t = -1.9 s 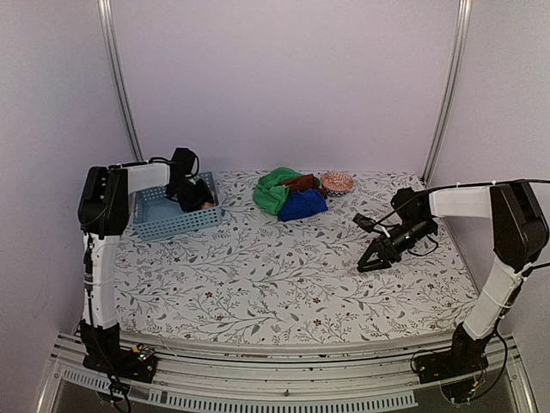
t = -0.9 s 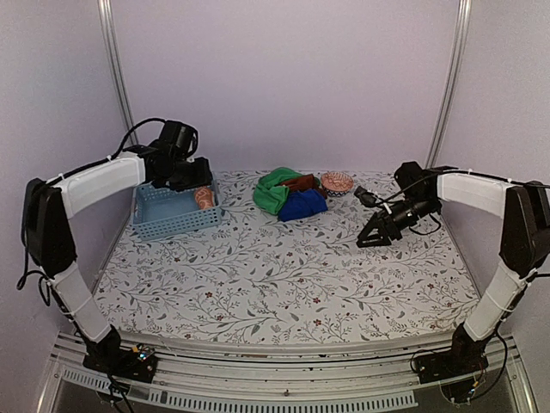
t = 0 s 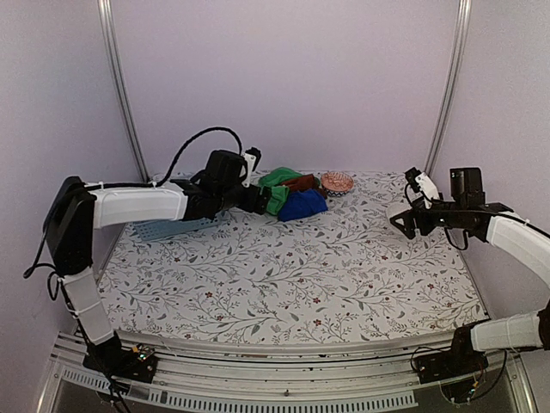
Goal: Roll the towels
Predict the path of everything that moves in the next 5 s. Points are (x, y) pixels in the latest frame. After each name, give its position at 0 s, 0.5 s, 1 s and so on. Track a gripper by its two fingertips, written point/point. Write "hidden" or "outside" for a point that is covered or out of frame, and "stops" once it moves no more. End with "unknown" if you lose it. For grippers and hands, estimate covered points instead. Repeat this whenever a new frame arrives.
robot's left gripper: (240, 184)/(270, 194) (257, 180)/(276, 184) (266, 195)/(279, 197) (272, 199)/(275, 199) (266, 190)/(267, 190) (267, 204)/(276, 205) (268, 206)/(275, 206) (269, 209)/(272, 209) (266, 212)/(274, 213) (267, 213)/(267, 213) (259, 194)/(259, 194)
robot's right gripper: (390, 219)/(412, 203) (389, 218)/(408, 201) (387, 223)/(404, 206) (386, 227)/(402, 210) (386, 228)/(401, 210) (385, 228)/(400, 210) stops

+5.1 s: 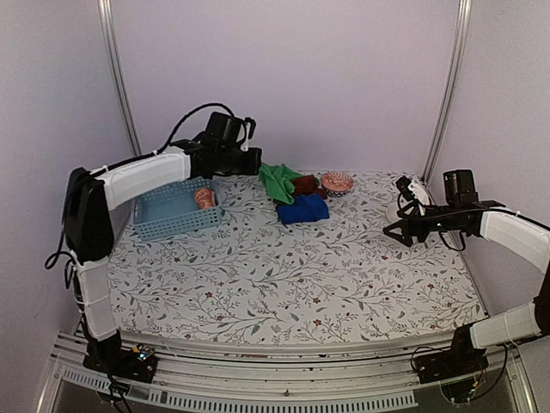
green towel: (278, 182) (270, 173) (270, 265) (270, 282) (275, 284) (275, 284) (276, 284) (279, 282) (294, 279) (305, 278) (308, 276)
dark red towel: (301, 188) (290, 197) stops
robot's left gripper: (259, 164)/(259, 164) (273, 69)/(273, 69) (294, 157)/(294, 157) (345, 212)/(353, 215) (262, 256)/(275, 263) (199, 293)/(215, 294) (200, 304)/(215, 304) (221, 295)/(221, 295) (220, 296)/(231, 298) (235, 280)/(246, 288) (249, 289)/(257, 302)
robot's right gripper: (385, 231)/(398, 214) (385, 231)/(398, 214) (384, 229)/(394, 214) (389, 218)/(394, 204) (375, 255)/(380, 240) (352, 276)/(354, 260) (349, 270)/(350, 262) (362, 251)/(363, 250) (378, 195)/(379, 194) (381, 197)/(382, 196) (386, 196)/(386, 195)

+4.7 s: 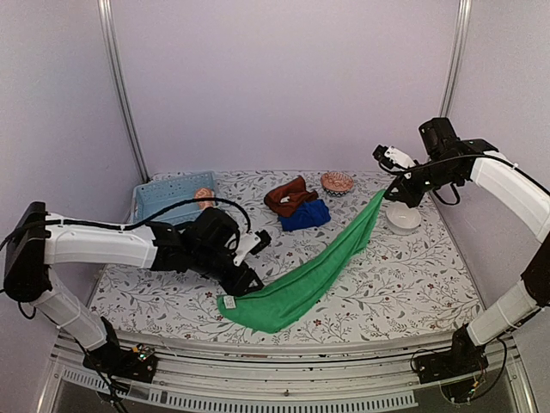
green towel: (307, 277) (309, 274) (308, 252) (294, 210) (290, 262) (300, 289) (297, 299) stops
robot's left gripper: (252, 278)/(262, 288) (244, 293)/(250, 303) (234, 255)/(235, 256) (191, 186)/(192, 186) (183, 229)/(183, 229) (212, 237)/(217, 240) (205, 233)/(220, 237) (191, 275)/(204, 278) (208, 266)/(208, 266) (207, 257)/(207, 257) (207, 254)/(207, 254)
robot's right gripper: (385, 196)/(386, 195) (385, 198)/(386, 196) (392, 184)/(393, 183) (411, 164)/(412, 163) (427, 225)/(427, 223) (391, 243)/(394, 239) (394, 238)/(401, 231) (405, 276)/(409, 268) (396, 246)/(400, 242) (398, 232)/(402, 228) (378, 236)/(382, 231)

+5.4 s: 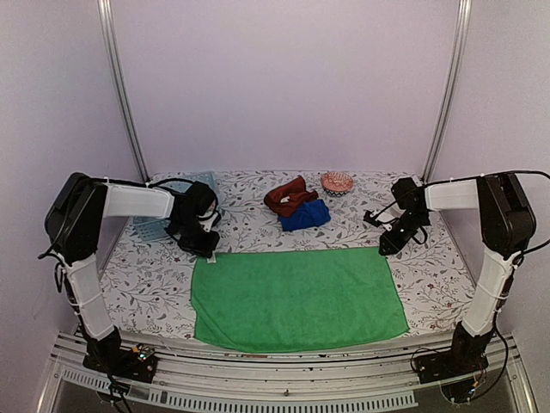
green towel: (297, 299) (302, 286) (302, 286) (302, 286) (302, 286) (298, 287) stops
robot's left gripper: (210, 256)/(210, 256) (219, 245)/(219, 245) (220, 232)/(220, 232) (203, 306)/(203, 306) (211, 321)/(211, 321) (201, 324)/(201, 324) (183, 326)/(190, 327) (184, 256)/(198, 257) (192, 239)/(208, 239) (192, 244)/(207, 245) (189, 245)/(205, 246)
robot's right gripper: (382, 253)/(386, 249) (386, 238)/(390, 235) (394, 245)/(400, 238) (411, 302)/(414, 295) (412, 304)/(414, 296) (407, 305)/(408, 298) (414, 317)/(415, 311) (393, 242)/(396, 236) (377, 235)/(382, 231) (378, 238)/(383, 234) (379, 241)/(382, 238)

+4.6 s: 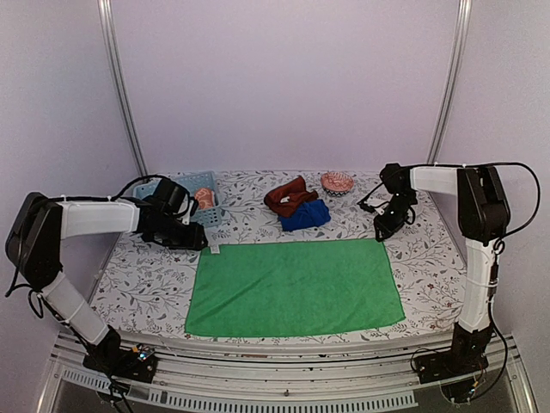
green towel: (295, 288) (295, 288) (295, 288) (295, 288) (295, 288) (295, 288) (296, 287) (293, 271) (292, 268) (292, 273) (294, 282)
robot's left gripper: (191, 244)/(207, 244) (189, 246)/(204, 247) (190, 246)/(200, 244) (196, 246)/(204, 245) (200, 245)/(208, 244) (203, 246)/(209, 247) (207, 244)/(207, 244) (199, 218)/(199, 218) (196, 223)/(196, 223) (193, 232)/(193, 232) (191, 249)/(191, 249)
robot's right gripper: (378, 240)/(383, 236) (380, 240)/(381, 239) (382, 239)/(383, 238) (382, 239)/(382, 238) (382, 239)/(382, 238) (381, 239)/(382, 238) (382, 238)/(382, 237) (381, 220)/(381, 220) (382, 215)/(383, 215) (389, 224)/(390, 223) (398, 250)/(399, 249)

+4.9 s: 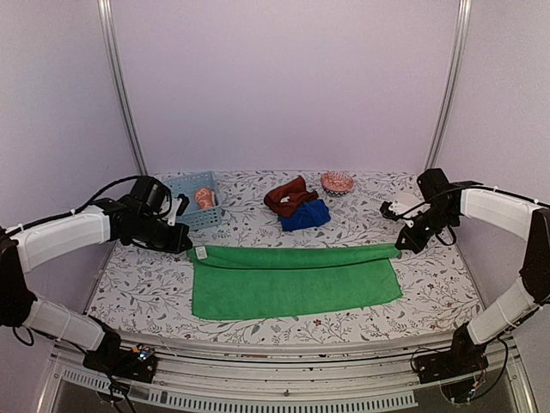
green towel: (294, 281) (294, 288) (295, 289) (297, 290) stops
robot's left gripper: (191, 246)/(191, 246) (190, 268)/(190, 268) (191, 285)/(191, 285) (195, 291)/(195, 291) (197, 297)/(198, 297) (183, 276)/(195, 278) (175, 220)/(194, 219) (201, 279)/(205, 279) (212, 303)/(220, 302) (208, 325)/(216, 325) (218, 266)/(218, 266)
robot's right gripper: (397, 246)/(398, 245) (400, 270)/(400, 269) (401, 280)/(402, 279) (403, 283)/(404, 282) (406, 290)/(406, 289) (410, 290)/(414, 274) (390, 220)/(400, 204) (378, 277)/(382, 270) (377, 280)/(381, 274) (377, 279)/(381, 273) (378, 262)/(381, 258)

